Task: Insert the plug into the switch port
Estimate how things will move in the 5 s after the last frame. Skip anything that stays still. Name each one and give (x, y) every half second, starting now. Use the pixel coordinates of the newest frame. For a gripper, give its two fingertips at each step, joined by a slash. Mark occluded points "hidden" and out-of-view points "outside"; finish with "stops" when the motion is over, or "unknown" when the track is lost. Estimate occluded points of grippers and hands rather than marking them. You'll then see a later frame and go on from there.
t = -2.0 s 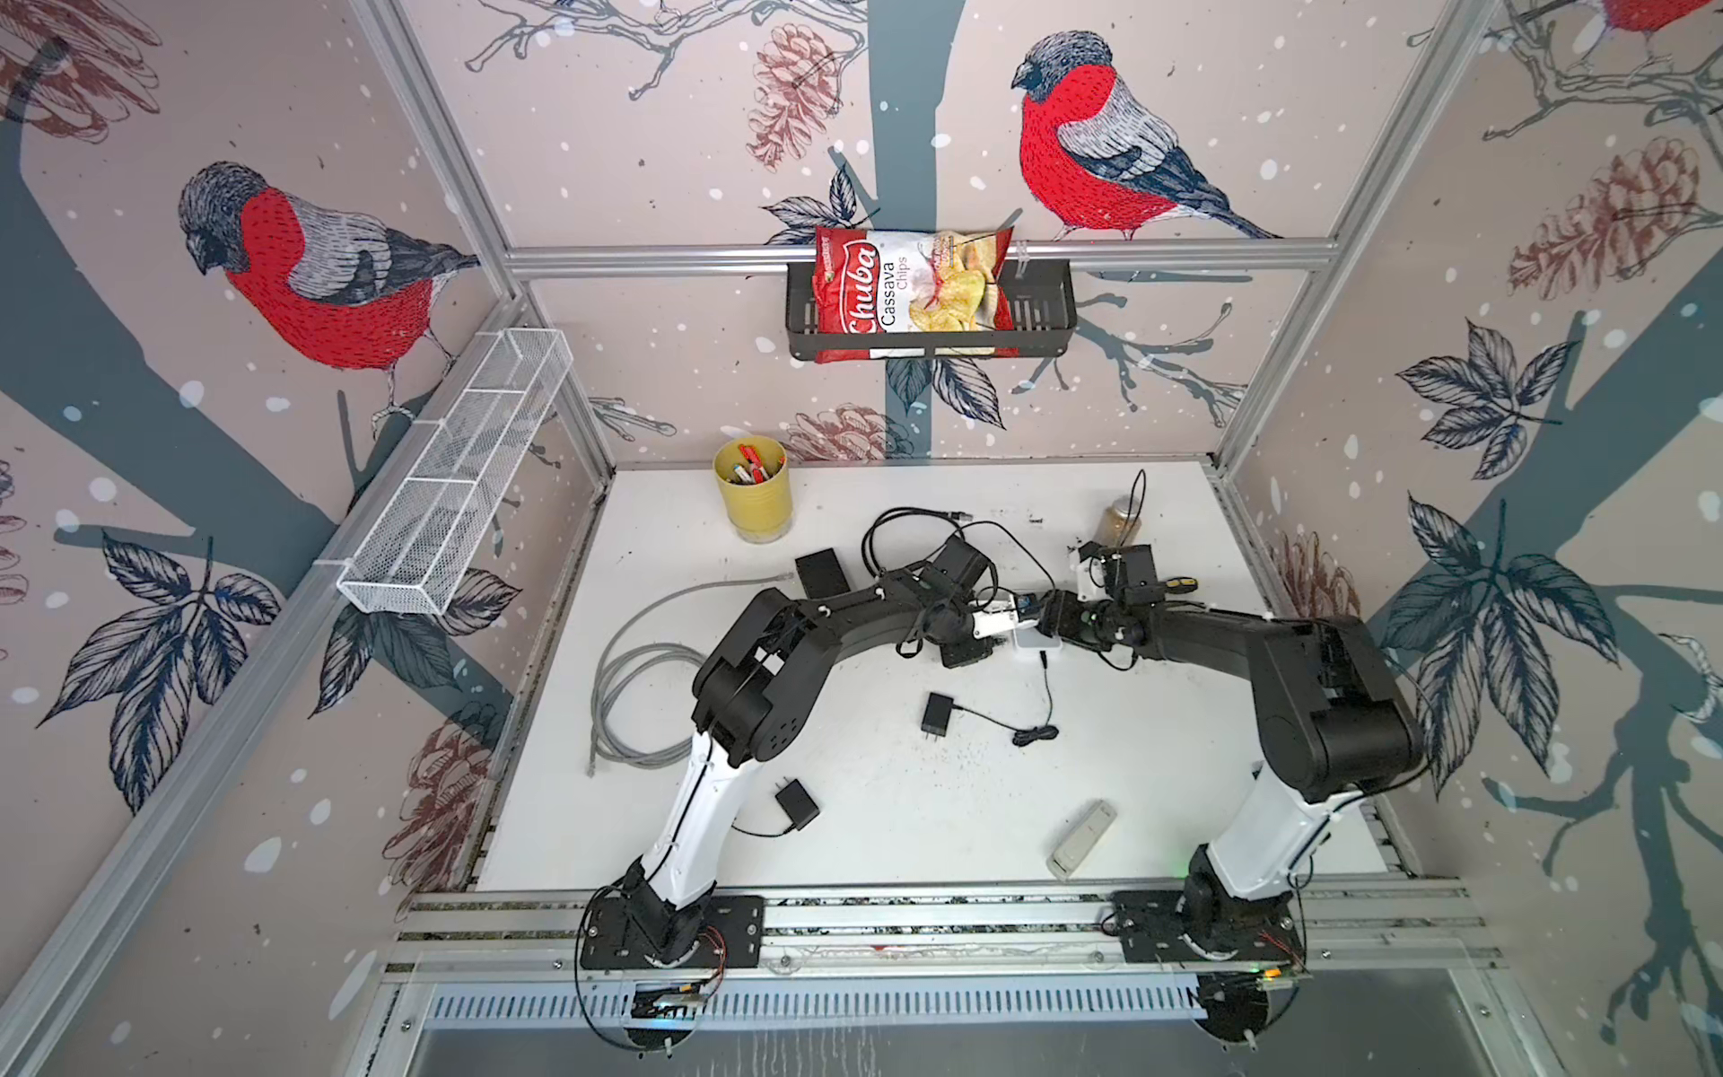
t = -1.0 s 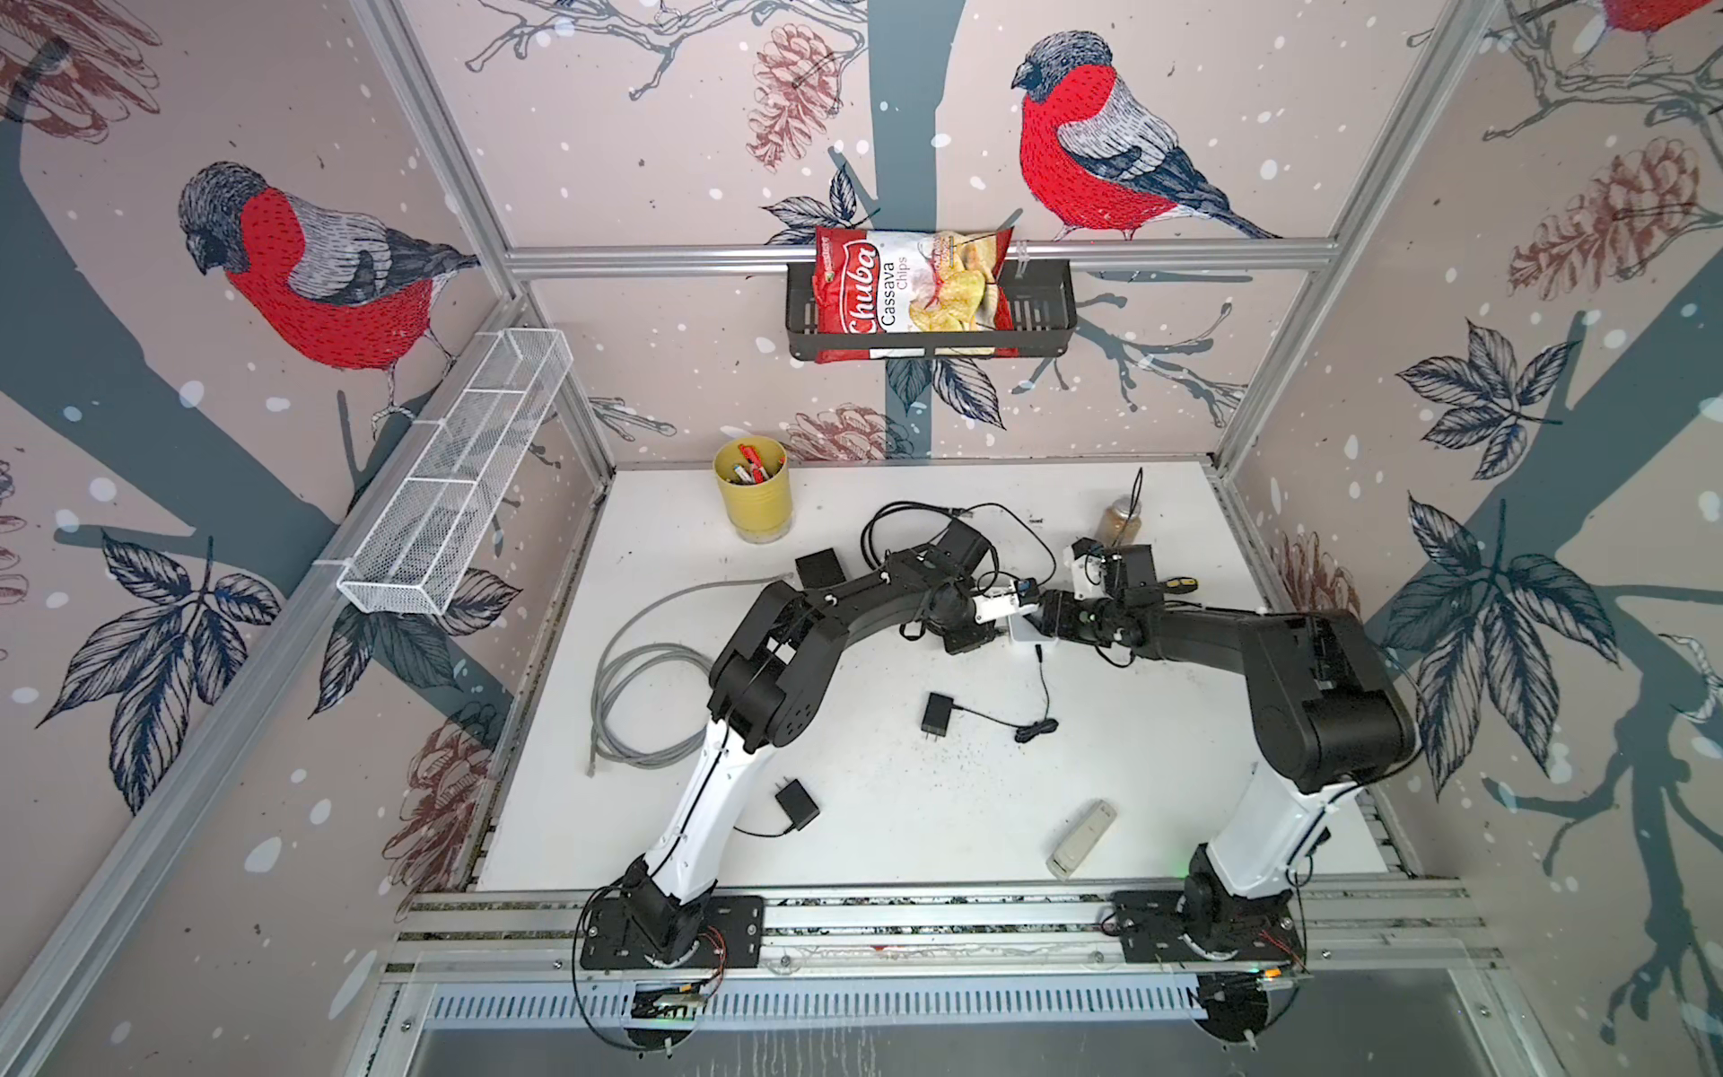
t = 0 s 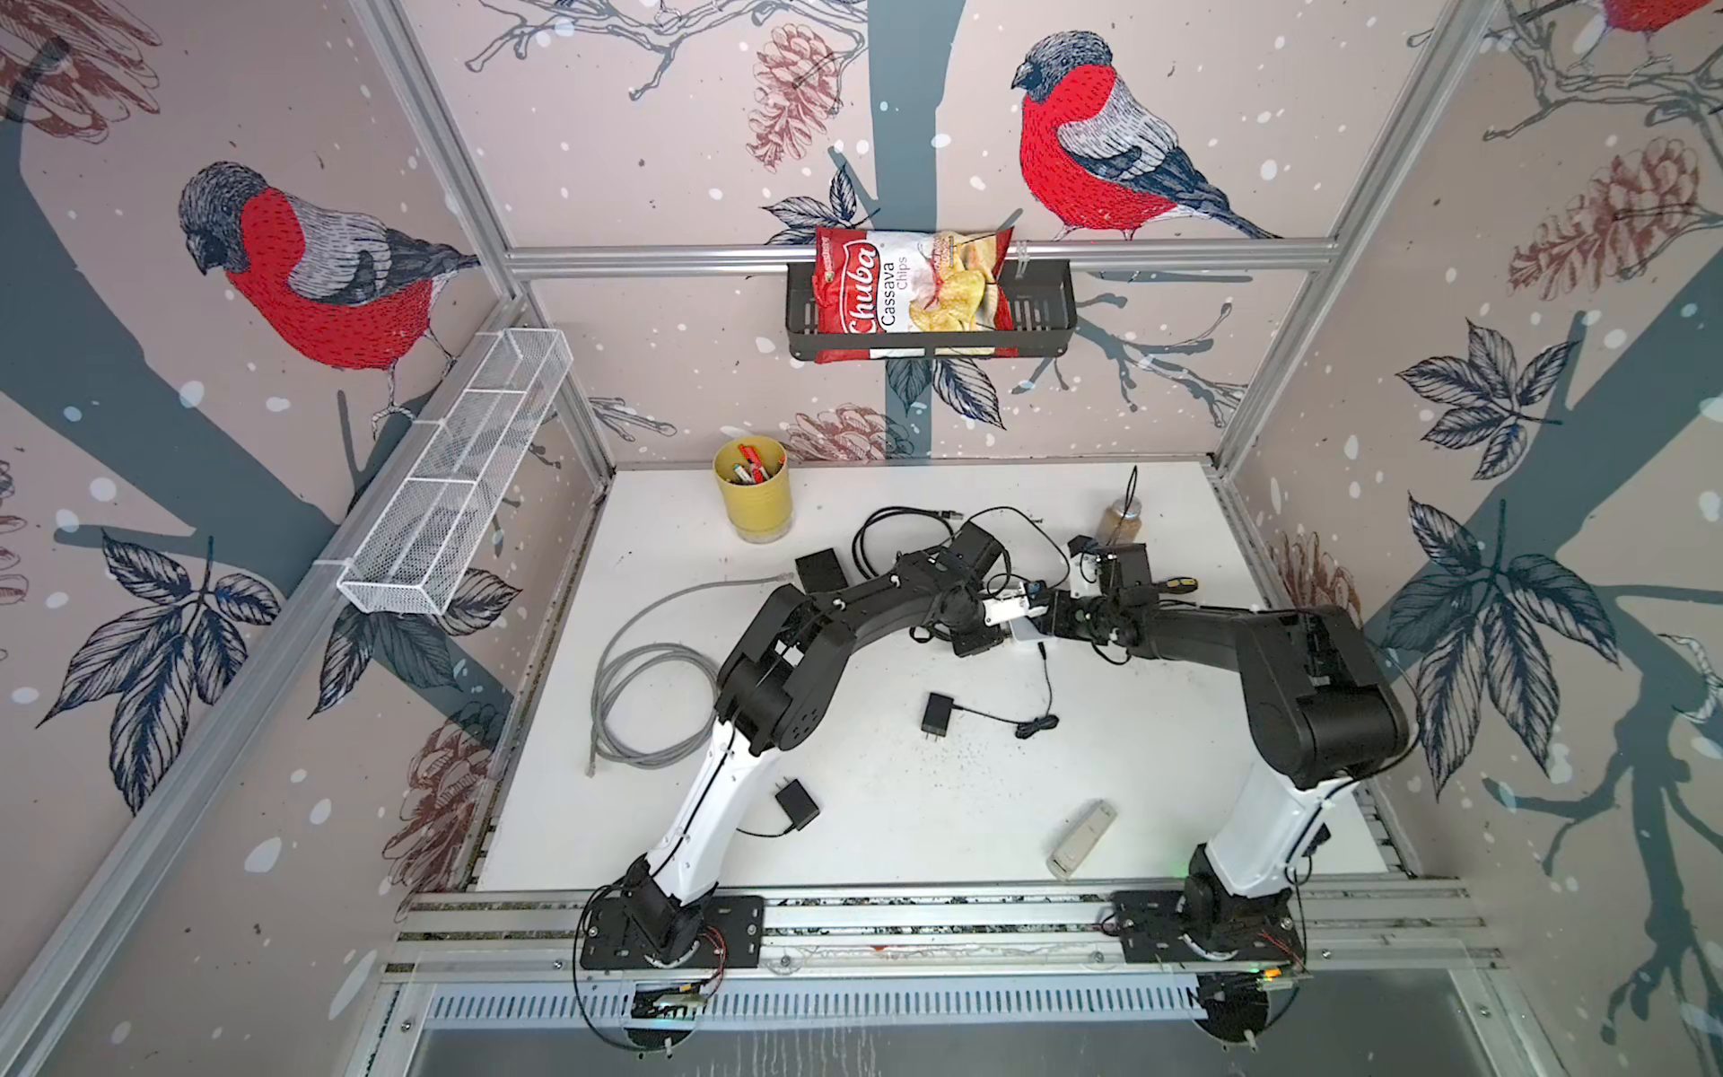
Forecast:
robot's left gripper: (994, 633)/(995, 638) (994, 636)/(996, 642) (995, 637)/(998, 643) (1000, 635)/(1003, 641) (1003, 617)/(1008, 632) (973, 581)/(985, 608) (818, 551)/(849, 550) (769, 669)/(793, 665) (795, 677)/(813, 675) stops
robot's right gripper: (1024, 615)/(1048, 618) (1022, 614)/(1040, 617) (1022, 615)/(1038, 618) (1027, 611)/(1042, 615) (1035, 609)/(1059, 619) (1048, 606)/(1078, 620) (1021, 608)/(1053, 617) (983, 613)/(1016, 619) stops

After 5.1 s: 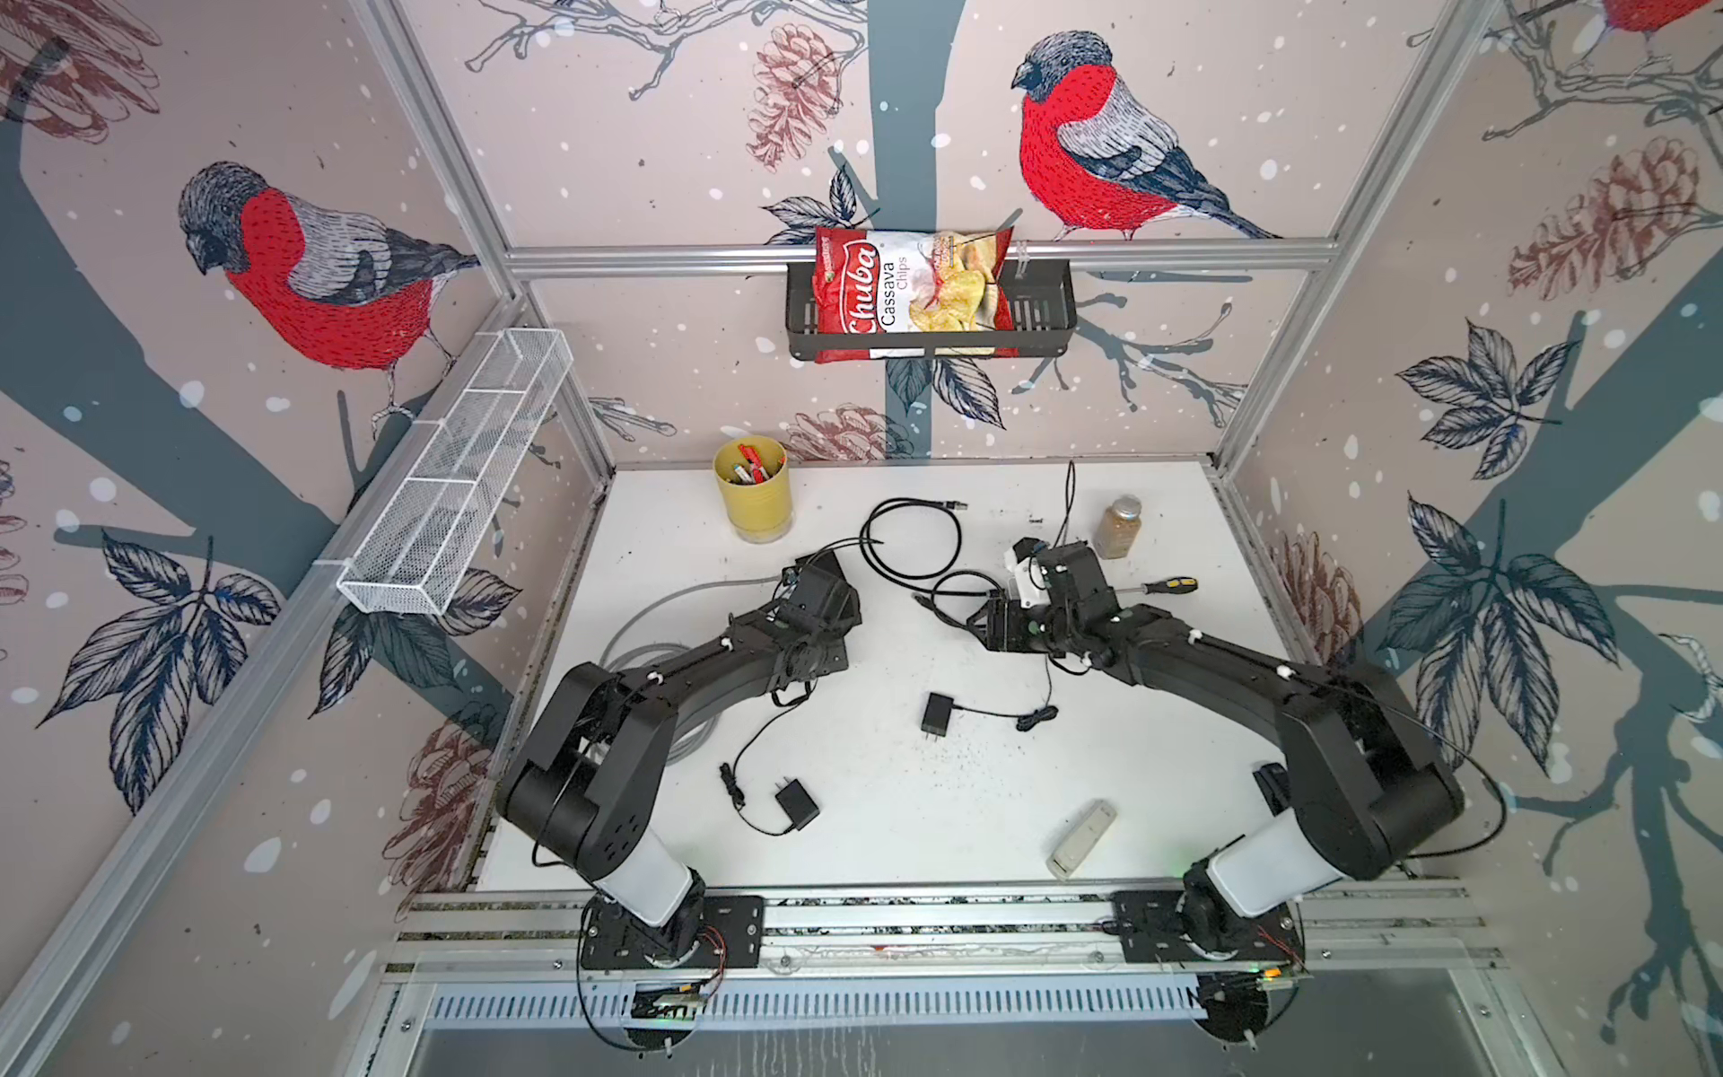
black power adapter with cord and plug: (770, 762) (795, 748) stops
robot's left gripper: (813, 652)/(817, 651) (857, 617)/(860, 616) (860, 618)/(864, 616) (860, 616)/(863, 614) (859, 616)/(862, 614) (851, 621)/(864, 614) (787, 601)/(818, 589) (786, 553)/(827, 548) (801, 542)/(843, 547) (813, 556)/(850, 561) (815, 559)/(852, 564)
robot's right gripper: (968, 624)/(1000, 625) (892, 655)/(911, 648) (871, 634)/(884, 632) (858, 637)/(866, 636) (860, 633)/(865, 632) (863, 637)/(864, 637) (867, 670)/(868, 670) stops

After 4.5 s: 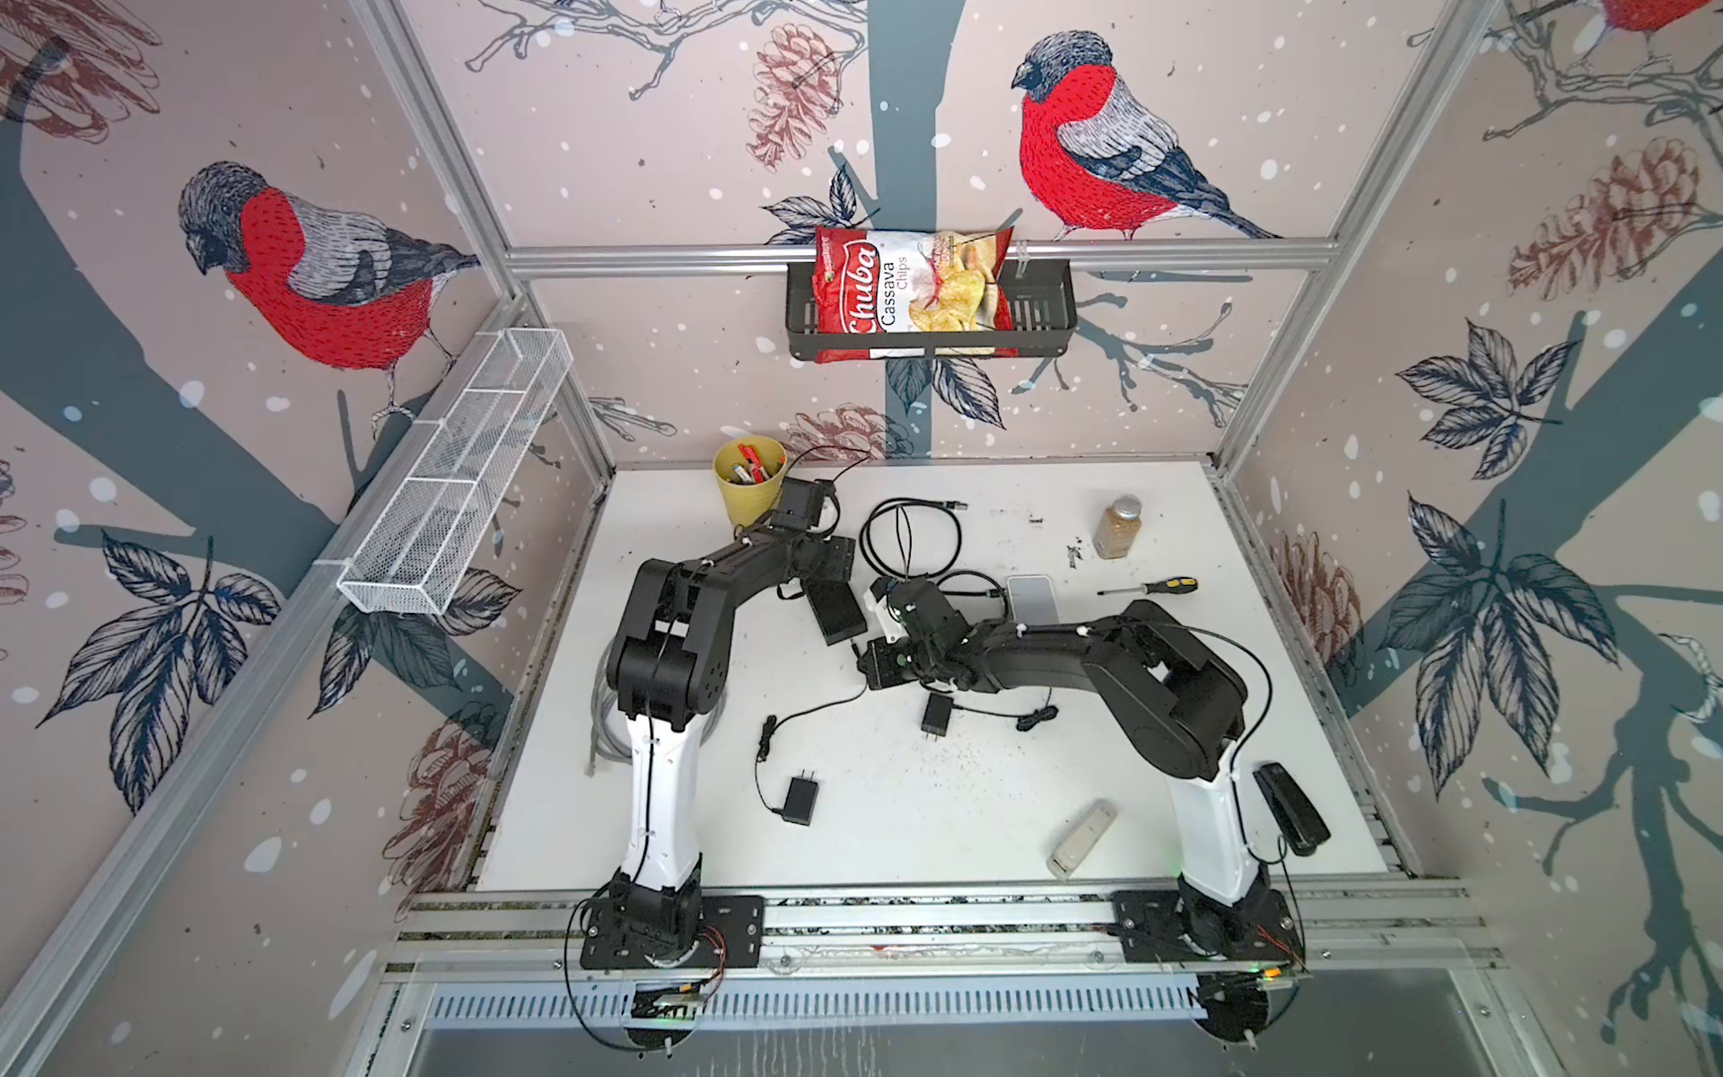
robot's left gripper: (813, 556)/(850, 561) (815, 559)/(852, 564) (818, 559)/(853, 563) (822, 557)/(856, 565) (859, 542)/(880, 549) (877, 625)/(898, 627) (889, 633)/(902, 634) stops
robot's right gripper: (858, 665)/(859, 665) (856, 664)/(857, 664) (857, 661)/(857, 661) (875, 658)/(876, 658) (909, 680)/(911, 679) (898, 661)/(899, 660) stops

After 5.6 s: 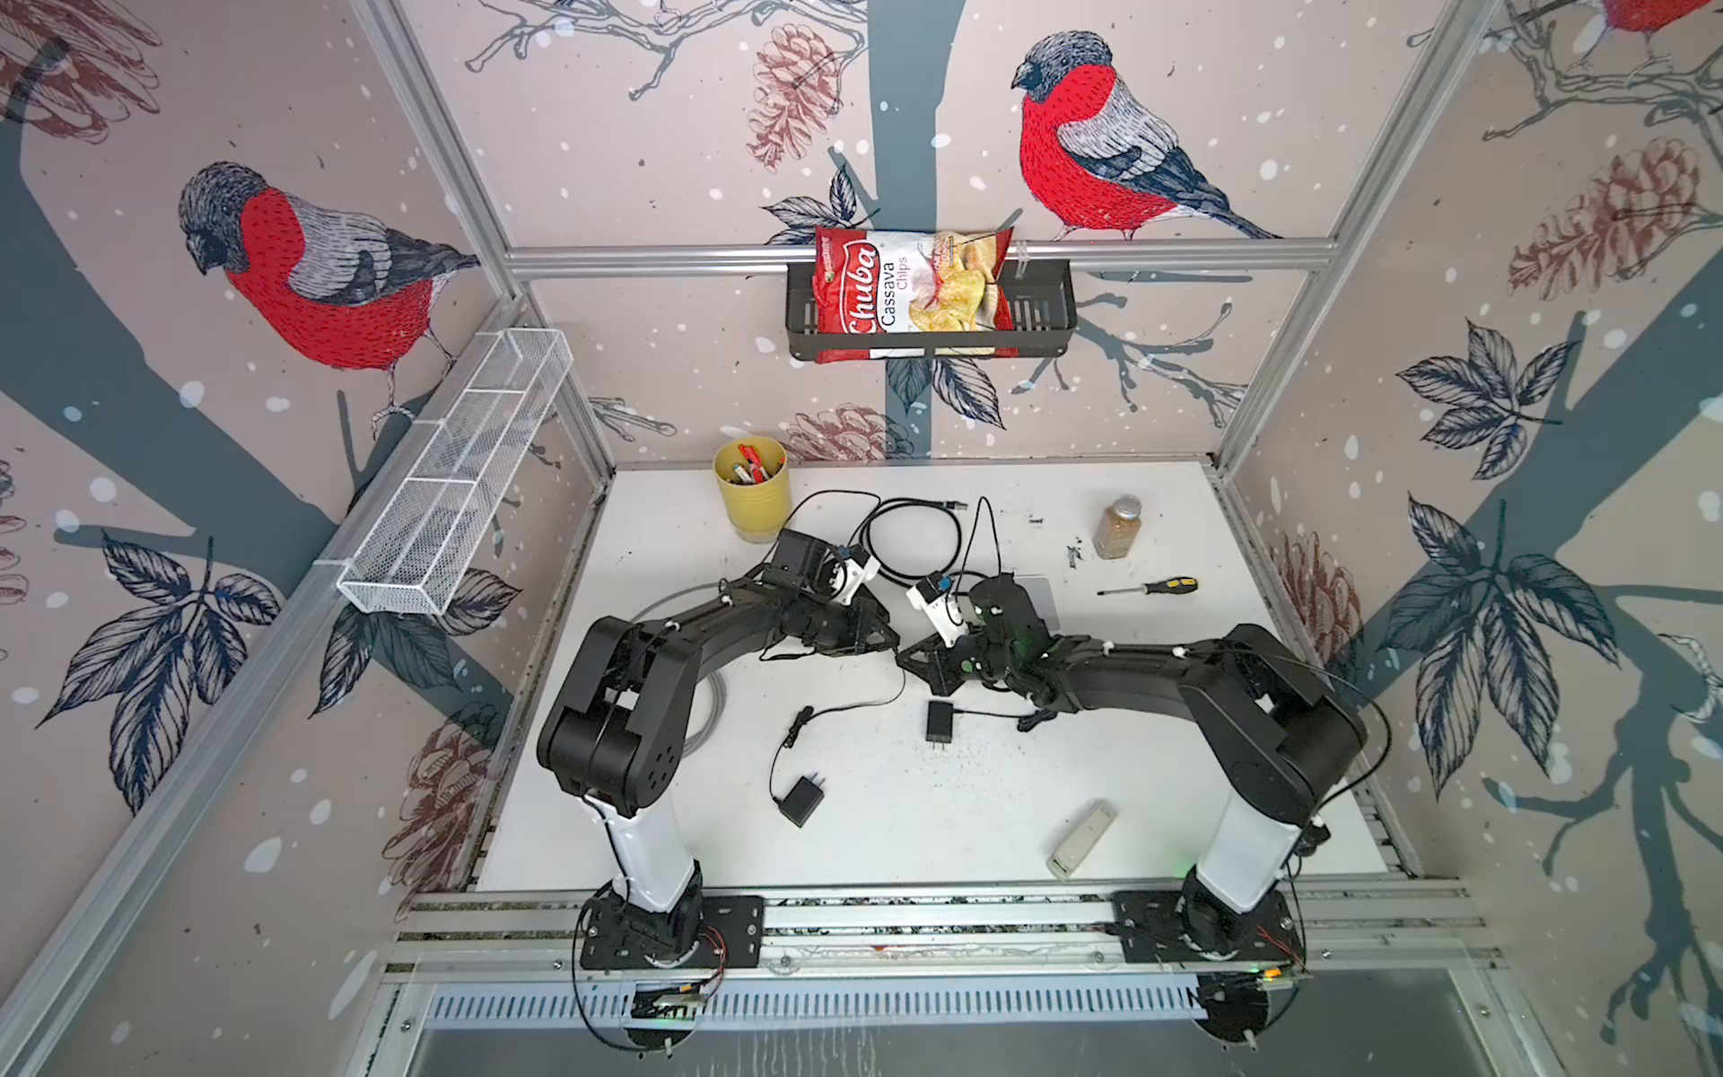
robot's right gripper: (897, 660)/(899, 658) (893, 660)/(897, 656) (896, 658)/(896, 657) (894, 658)/(894, 657) (936, 630)/(952, 627) (956, 634)/(975, 632) (957, 633)/(977, 631) (931, 661)/(953, 656) (890, 648)/(905, 646) (880, 646)/(889, 646) (885, 642)/(890, 642)

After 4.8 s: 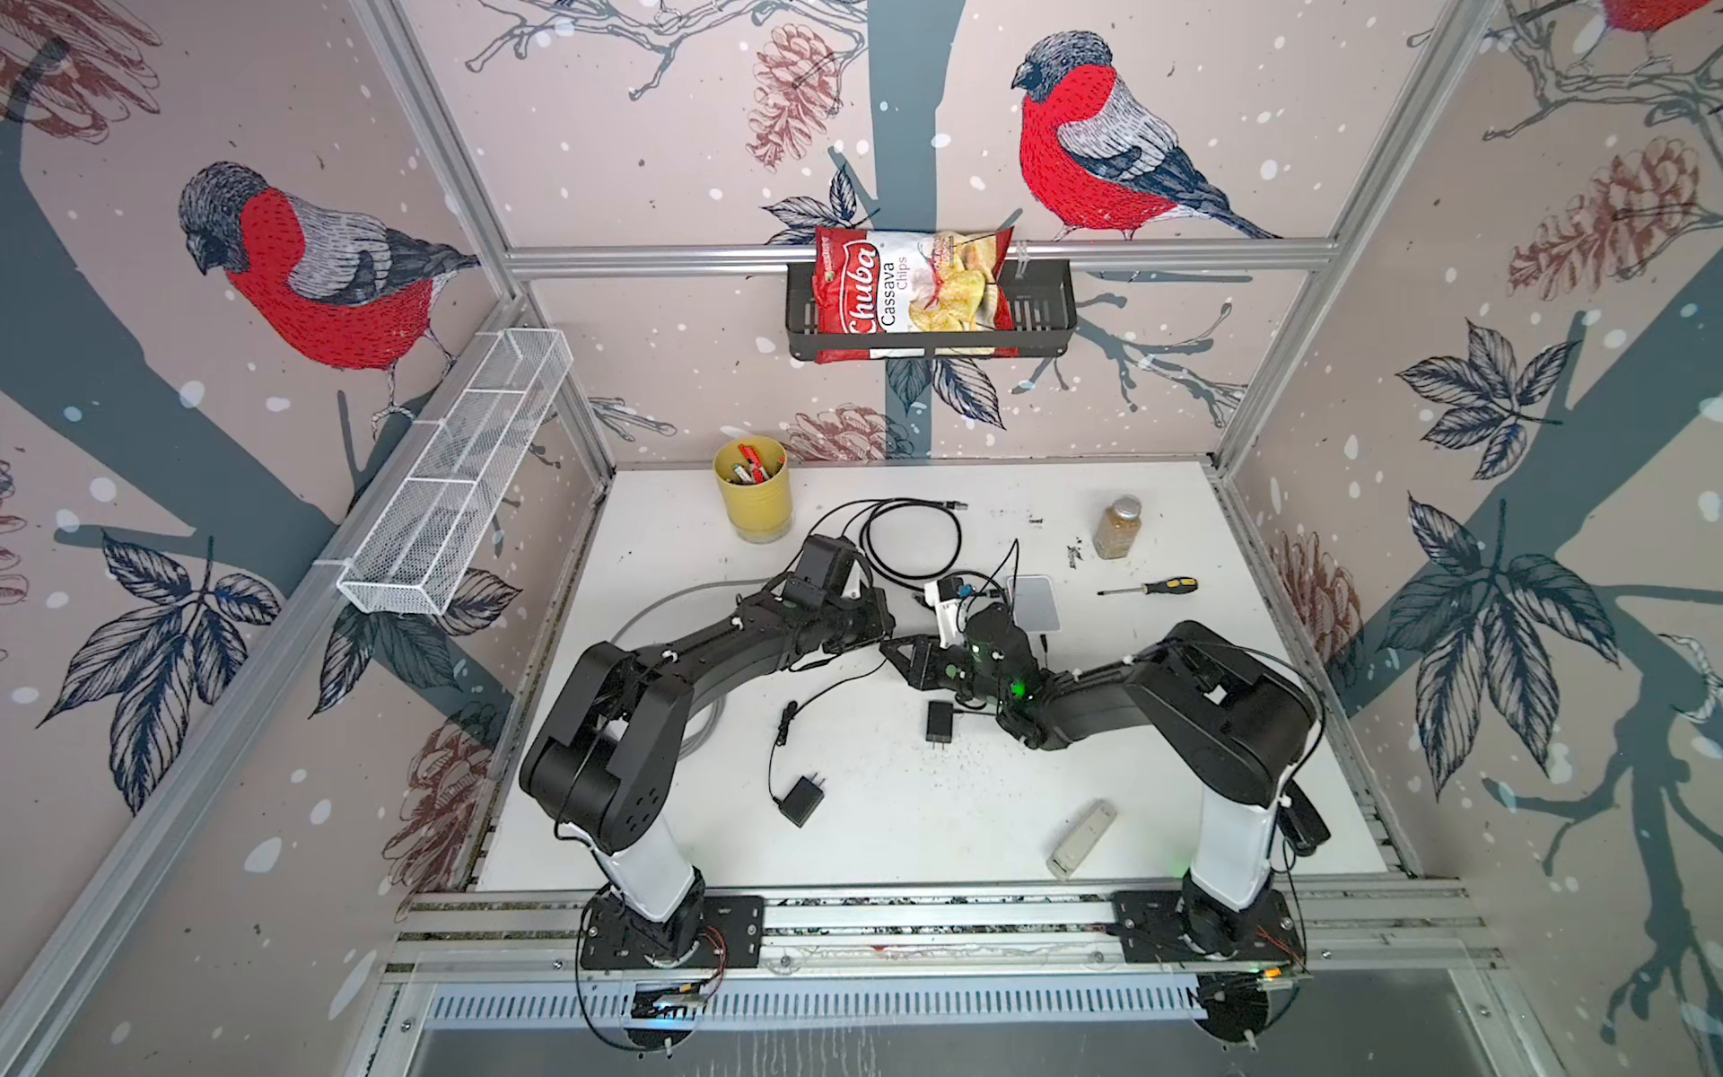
robot's left gripper: (888, 623)/(891, 622) (888, 622)/(891, 621) (879, 619)/(890, 616) (817, 576)/(848, 572) (822, 556)/(852, 563) stops

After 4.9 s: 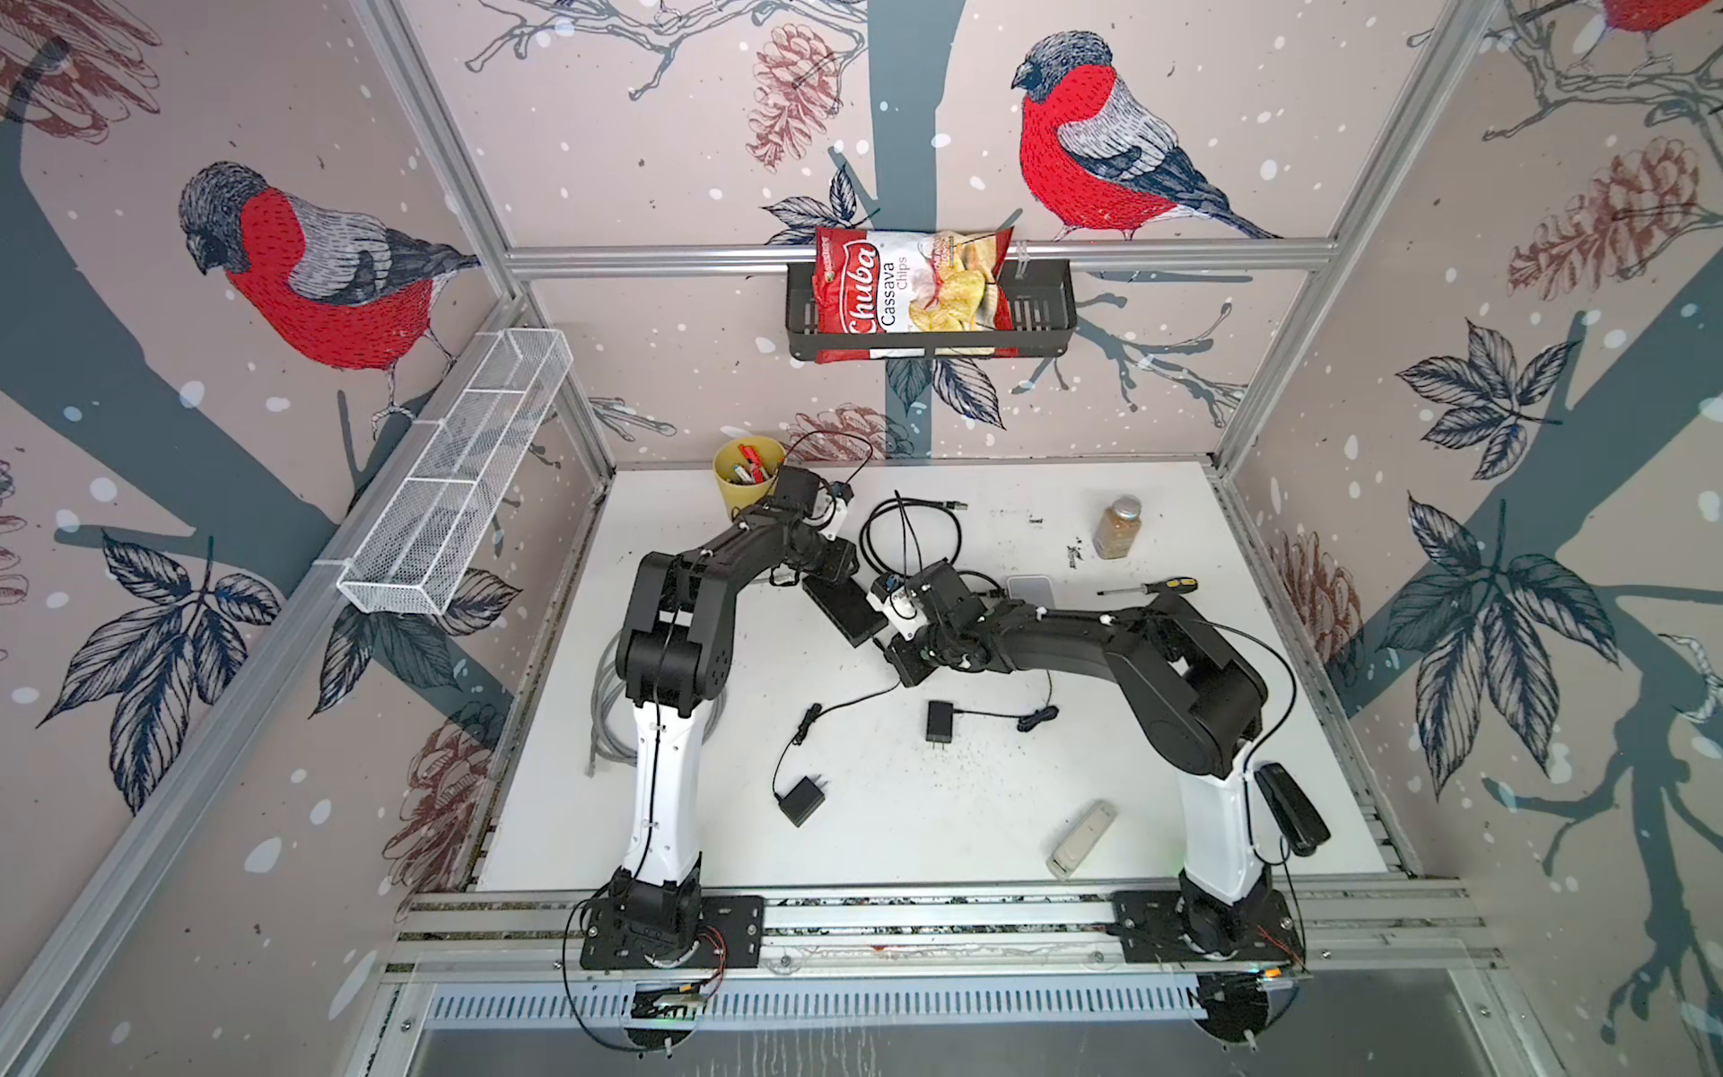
robot's left gripper: (832, 561)/(855, 568) (833, 561)/(855, 568) (833, 561)/(855, 569) (834, 560)/(856, 568) (833, 560)/(856, 567) (831, 562)/(854, 567) (842, 567)/(862, 572) (828, 554)/(853, 558) (870, 599)/(893, 599) (885, 606)/(900, 605) (887, 611)/(897, 610)

